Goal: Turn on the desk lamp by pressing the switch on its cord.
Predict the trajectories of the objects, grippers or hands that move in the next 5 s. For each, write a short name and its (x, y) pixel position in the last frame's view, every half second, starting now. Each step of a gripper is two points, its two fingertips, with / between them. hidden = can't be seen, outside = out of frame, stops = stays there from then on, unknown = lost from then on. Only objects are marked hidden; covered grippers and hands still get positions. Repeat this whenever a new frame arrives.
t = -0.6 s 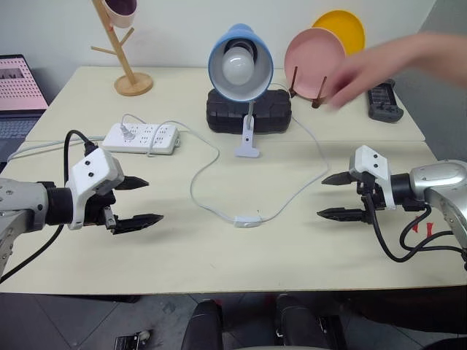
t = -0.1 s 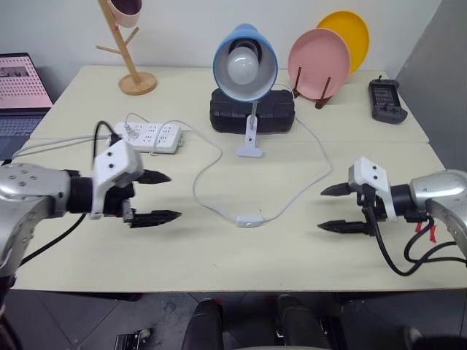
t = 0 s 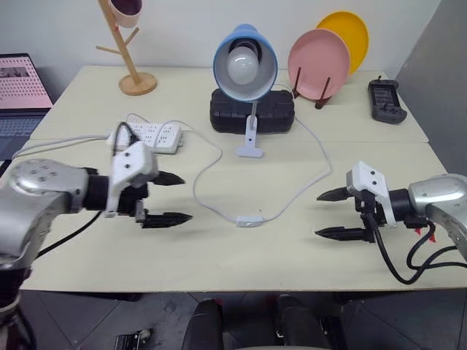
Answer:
white inline cord switch: (250, 221) (250, 221) (250, 221) (250, 222) (258, 213) (274, 177) (272, 181) (270, 182) (273, 179) (276, 178) (278, 178)
left gripper: (185, 182)/(193, 217) (206, 194)/(210, 222) (227, 205)/(228, 227) (244, 216)/(242, 230) (247, 212)/(247, 216) (258, 187)/(261, 184) (258, 191)/(261, 188) (255, 192)/(258, 190) (259, 191)/(261, 188) (260, 190)/(263, 187) (262, 190)/(266, 187)
right gripper: (316, 199)/(314, 233) (313, 204)/(311, 238) (310, 208)/(308, 244) (307, 212)/(305, 248) (302, 209)/(300, 235) (287, 201)/(285, 198) (276, 189)/(276, 182) (270, 190)/(267, 185) (269, 189)/(266, 184) (271, 187)/(266, 180) (272, 186)/(266, 177)

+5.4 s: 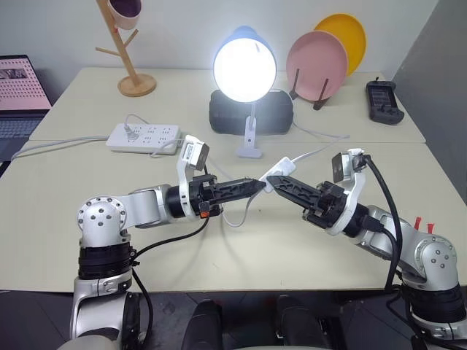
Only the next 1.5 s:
white inline cord switch: (278, 174) (262, 163) (252, 184) (252, 211)
left gripper: (263, 187)/(266, 184) (248, 175)/(252, 172) (240, 180)/(242, 189) (239, 192)/(238, 210)
right gripper: (271, 183)/(266, 177) (278, 198)/(275, 194) (291, 197)/(282, 219) (296, 192)/(285, 224)

